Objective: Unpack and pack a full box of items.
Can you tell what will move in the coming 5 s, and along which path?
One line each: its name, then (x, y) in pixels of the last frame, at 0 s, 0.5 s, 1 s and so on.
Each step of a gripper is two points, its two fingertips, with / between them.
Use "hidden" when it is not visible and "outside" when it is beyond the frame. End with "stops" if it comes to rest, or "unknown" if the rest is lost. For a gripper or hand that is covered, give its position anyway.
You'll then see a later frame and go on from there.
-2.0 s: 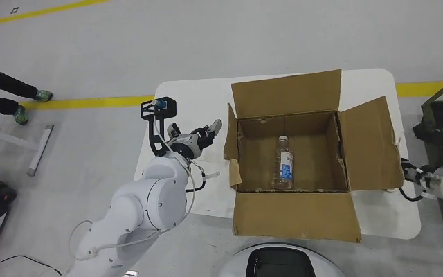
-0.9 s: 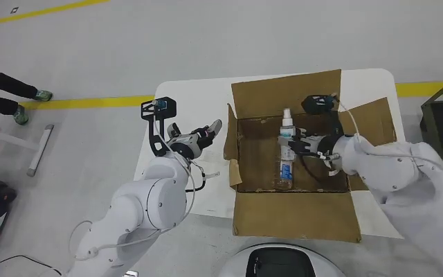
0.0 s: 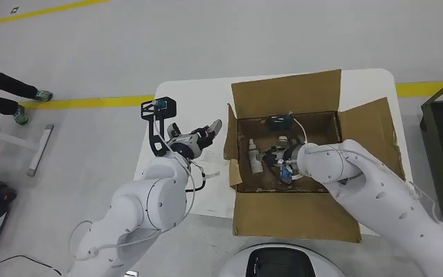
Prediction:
round metal flange: hidden hidden hidden hidden hidden hidden hidden hidden hidden (348, 122) (306, 151)
robot's right gripper: (254, 157)/(272, 155) (348, 100)/(348, 100) outside (406, 177)/(433, 176) (384, 183)/(410, 182) (384, 183)/(409, 182) (383, 184)/(403, 183) (387, 176)/(393, 176) (415, 115)/(421, 116) (334, 131)/(339, 129) (304, 153)/(309, 151)

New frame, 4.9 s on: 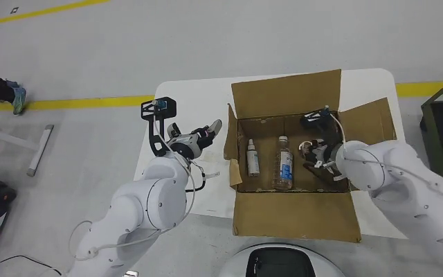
round metal flange: (307, 150) (302, 158) (302, 158) stops
robot's left gripper: (174, 131)/(222, 122) (174, 131)/(222, 122) (174, 131)/(222, 122) (174, 131)/(222, 122) (174, 131)/(222, 122) (174, 131)/(222, 122) (178, 130)/(224, 129) (216, 140)/(218, 140) (260, 156)/(260, 156) (265, 158)/(266, 158) (236, 148)/(281, 163)
robot's right gripper: (305, 151)/(310, 149) (297, 153)/(312, 149) (391, 85)/(392, 85) (398, 122)/(398, 122) (328, 148)/(328, 148) (325, 131)/(325, 131) (356, 120)/(356, 120) (373, 110)/(373, 110) (352, 86)/(352, 87) (333, 77)/(333, 77) (326, 92)/(327, 92)

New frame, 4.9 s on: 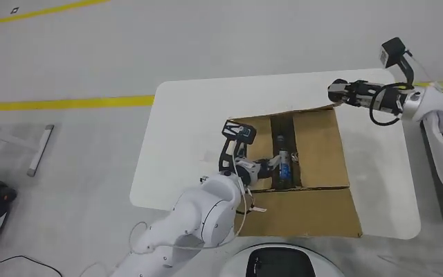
robot's left gripper: (242, 147)/(282, 160) (214, 159)/(261, 173) (190, 165)/(237, 168) (186, 163)/(233, 171) (176, 192)/(215, 213) (208, 196)/(244, 228) (202, 165)/(244, 193) (209, 149)/(252, 173) (209, 148)/(251, 170) (197, 155)/(241, 176) (205, 152)/(248, 174)
robot's right gripper: (327, 88)/(327, 88) (316, 119)/(316, 119) (304, 133)/(304, 133) (300, 136)/(300, 136) (300, 135)/(301, 135) (299, 137)/(299, 137) (307, 124)/(307, 124) (314, 122)/(315, 122) (300, 132)/(301, 131) (300, 131)/(300, 131) (294, 130)/(295, 130)

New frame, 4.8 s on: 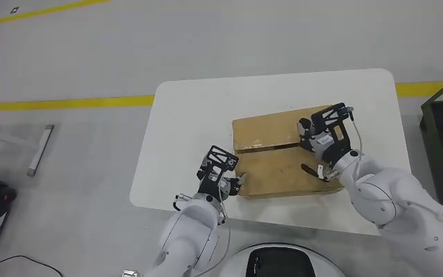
clear tape strip: (230, 159) (230, 159) (230, 159) (230, 159) (231, 159) (234, 157) (234, 152) (239, 146) (252, 144) (266, 145) (279, 145)
robot's left gripper: (204, 154)/(246, 177) (202, 152)/(244, 172) (197, 156)/(240, 174) (169, 163)/(214, 171) (202, 157)/(239, 173) (203, 147)/(243, 158) (197, 141)/(239, 149) (198, 134)/(244, 143) (224, 117)/(271, 134) (253, 108)/(296, 133) (275, 109)/(317, 136)
robot's right gripper: (296, 124)/(296, 124) (293, 134)/(293, 134) (292, 134)/(293, 134) (294, 135)/(294, 134) (295, 135)/(295, 135) (295, 135)/(295, 135) (293, 136)/(294, 136) (293, 134)/(293, 134) (342, 105)/(342, 105) (390, 113)/(391, 113) (406, 122)/(406, 122)

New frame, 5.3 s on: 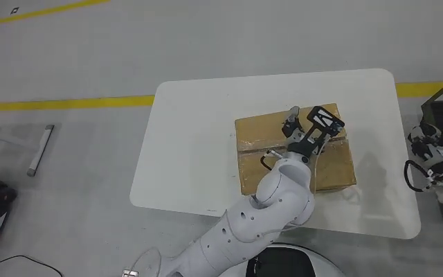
robot's left gripper: (288, 108)/(329, 136) (273, 106)/(320, 129) (182, 139)/(235, 144) (151, 161)/(205, 160) (161, 157)/(213, 160) (172, 153)/(223, 158) (179, 152)/(229, 158) (169, 152)/(220, 156) (148, 163)/(200, 161) (158, 158)/(209, 159) (176, 146)/(226, 152)
robot's right gripper: (413, 126)/(414, 126) (408, 119)/(408, 119) (330, 121)/(330, 121) (251, 139)/(252, 138) (260, 141)/(260, 141) (284, 141)/(284, 140) (319, 133)/(320, 133) (312, 130)/(312, 130) (246, 146)/(246, 146) (273, 130)/(274, 129) (405, 123)/(405, 123)

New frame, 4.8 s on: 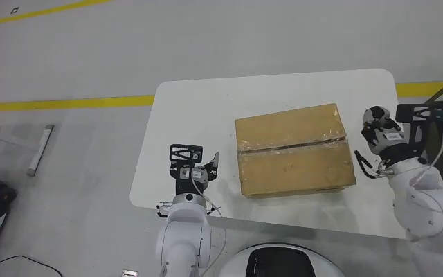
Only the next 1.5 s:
brown cardboard box: (294, 151) (292, 152) (287, 154) (286, 155)
robot's left gripper: (170, 150)/(220, 155) (179, 140)/(230, 147) (189, 135)/(244, 146) (196, 140)/(252, 153)
robot's right gripper: (364, 110)/(365, 110) (360, 148)/(361, 148) (365, 143)/(366, 143) (398, 147)/(412, 144)

